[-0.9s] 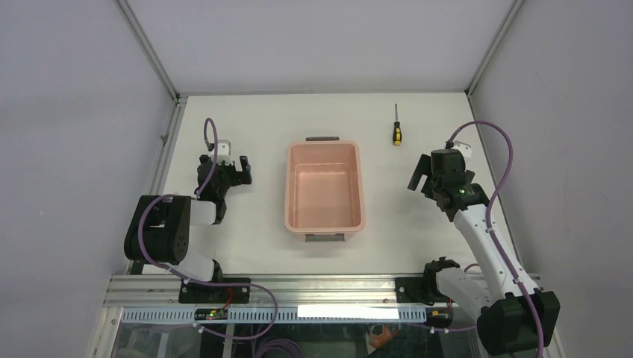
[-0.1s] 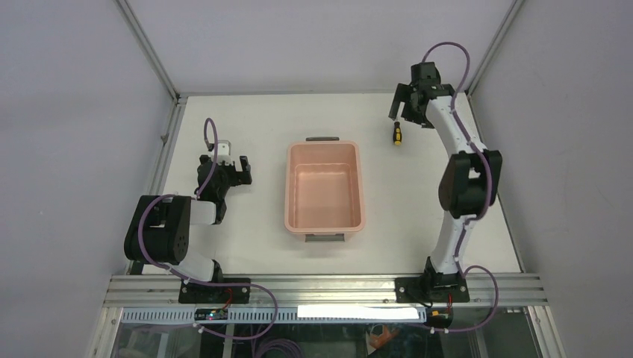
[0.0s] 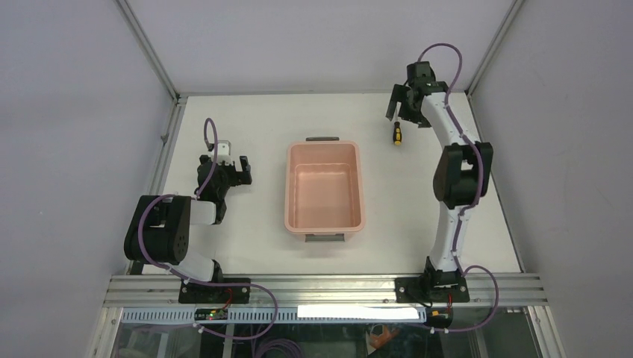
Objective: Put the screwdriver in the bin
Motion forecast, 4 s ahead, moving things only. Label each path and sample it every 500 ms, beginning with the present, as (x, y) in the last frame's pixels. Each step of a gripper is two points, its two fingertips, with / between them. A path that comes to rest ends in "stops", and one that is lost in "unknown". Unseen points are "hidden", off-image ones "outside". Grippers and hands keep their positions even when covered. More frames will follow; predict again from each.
black and yellow screwdriver: (397, 127) (397, 127) (401, 123) (392, 112) (347, 140) (328, 182) (325, 198) stops
robot's right gripper: (393, 119)/(418, 125) (389, 136)/(409, 139) (397, 137)/(402, 138) (406, 115)/(413, 118) (333, 148)/(340, 148) (327, 200)/(334, 199) (324, 212)/(331, 211) (303, 187)/(329, 184) (405, 145)/(436, 153)

